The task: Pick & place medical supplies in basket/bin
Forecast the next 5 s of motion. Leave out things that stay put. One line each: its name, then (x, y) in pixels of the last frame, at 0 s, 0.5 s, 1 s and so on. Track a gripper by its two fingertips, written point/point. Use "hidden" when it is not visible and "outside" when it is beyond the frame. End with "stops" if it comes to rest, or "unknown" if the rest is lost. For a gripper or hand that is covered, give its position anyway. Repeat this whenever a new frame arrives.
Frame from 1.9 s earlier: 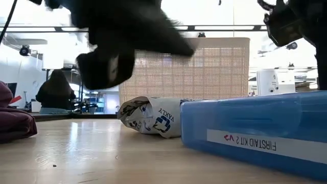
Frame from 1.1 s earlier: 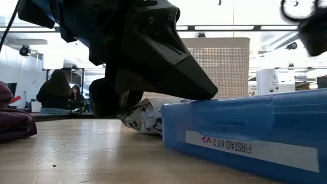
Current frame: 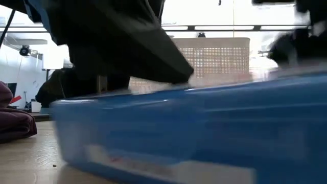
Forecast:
blue first aid kit: (204, 132) (199, 100) (196, 108) (192, 116) (188, 125) (188, 125) (195, 124) (203, 123) (230, 103) (240, 77) (251, 65)
robot's left gripper: (178, 133)/(178, 133) (181, 126)/(181, 126) (196, 101)/(196, 101) (191, 99)/(191, 99) (143, 37)/(146, 30) (112, 91)/(124, 74) (112, 138)/(123, 131) (121, 132)/(132, 126) (157, 91)/(168, 73) (202, 27)/outside outside
robot's right gripper: (316, 85)/(287, 99) outside/(258, 26) outside/(207, 11) (260, 25)/(263, 36) (271, 78)/(278, 93) (272, 106)/(280, 114) (243, 96)/(252, 106) (231, 90)/(240, 102) (256, 111)/(266, 120) (259, 112)/(269, 122) (271, 123)/(280, 136)

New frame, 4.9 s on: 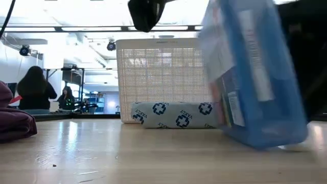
blue first aid kit: (253, 65) (243, 65) (233, 64) (226, 60) (226, 60) (227, 60) (226, 60) (221, 50) (215, 23) (204, 5) (194, 39)
robot's left gripper: outside outside (222, 4)/outside (218, 16)/outside (219, 16)/outside (219, 17)/outside (219, 14)/outside outside outside outside outside
robot's right gripper: (270, 122)/(279, 133) (256, 117)/(265, 128) (249, 105)/(259, 118) (279, 49)/(284, 66) outside/(239, 8) (250, 15)/(213, 15) (249, 33)/(205, 32) (243, 42)/(212, 42) (249, 21)/(230, 28) outside (187, 7)/(193, 15)

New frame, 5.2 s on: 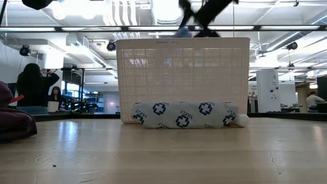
white Vakly package with blue crosses: (184, 116) (184, 116) (184, 116) (184, 116) (184, 116) (185, 116) (173, 115) (161, 115) (152, 116) stops
small white gauze roll: (240, 121) (240, 121) (240, 121) (240, 121) (240, 121) (238, 121) (221, 122) (209, 122) (206, 122) (212, 121) (221, 103)
robot's left gripper: outside outside (95, 20)/outside (97, 64)/(105, 46) (99, 68)/(108, 52) stops
robot's right gripper: (177, 32)/(184, 40) (173, 27)/(182, 39) outside/(240, 1) (248, 61)/(241, 55) (246, 87)/(259, 90) (242, 108)/(260, 113) (216, 108)/(234, 111) (219, 118)/(237, 121) (200, 108)/(216, 112) (204, 128)/(220, 130) (221, 111)/(224, 111)

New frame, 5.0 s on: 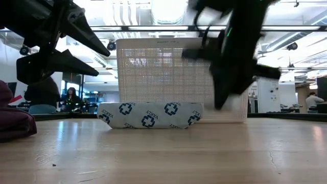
white Vakly package with blue crosses: (150, 116) (150, 116) (150, 116) (150, 116) (150, 116) (150, 116) (163, 106) (165, 97) (163, 93) (160, 93) (157, 94)
small white gauze roll: (221, 103) (185, 24) hidden hidden hidden hidden hidden hidden hidden hidden hidden
robot's left gripper: (97, 70)/(107, 53) (97, 67)/(105, 49) (101, 63)/(110, 46) (90, 91)/(102, 82) (82, 114)/(91, 102) (87, 118)/(96, 108) (115, 104)/(123, 94) (151, 37)/(156, 20) (147, 44)/(152, 27) (141, 61)/(149, 36) (160, 77)/(176, 51)
robot's right gripper: (221, 111)/(224, 111) outside (172, 21)/(182, 30) (193, 26)/(193, 32) (176, 61)/(181, 66) (178, 93)/(178, 93) (180, 108)/(180, 108) (200, 109)/(200, 109) (222, 121)/(222, 121) (203, 106)/(203, 106) (193, 103)/(193, 103)

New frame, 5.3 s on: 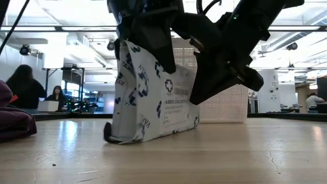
robot's left gripper: (155, 79)/(167, 68) (139, 90)/(147, 84) outside (155, 14)/(161, 4) (156, 31)/(163, 20) (152, 4)/outside outside (105, 1)/outside (86, 14)/outside (82, 29)/(67, 10) (89, 60)/(80, 44)
robot's right gripper: (193, 102)/(193, 102) (192, 96)/(192, 96) (216, 44)/(216, 44) (217, 41)/(217, 41) (219, 45)/(219, 45) (221, 21)/(221, 21) outside outside outside (269, 2)/(269, 2) (259, 19)/(259, 19)

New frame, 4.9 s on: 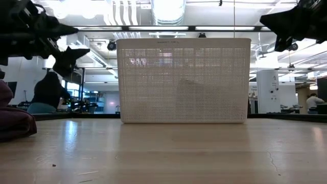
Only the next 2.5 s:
robot's left gripper: (88, 56)/(79, 39) (89, 77)/(82, 61) (87, 90)/(81, 76) (85, 96)/(81, 82) stops
robot's right gripper: (260, 19)/(260, 19) (257, 21)/(257, 21) (257, 21)/(257, 21) outside stops

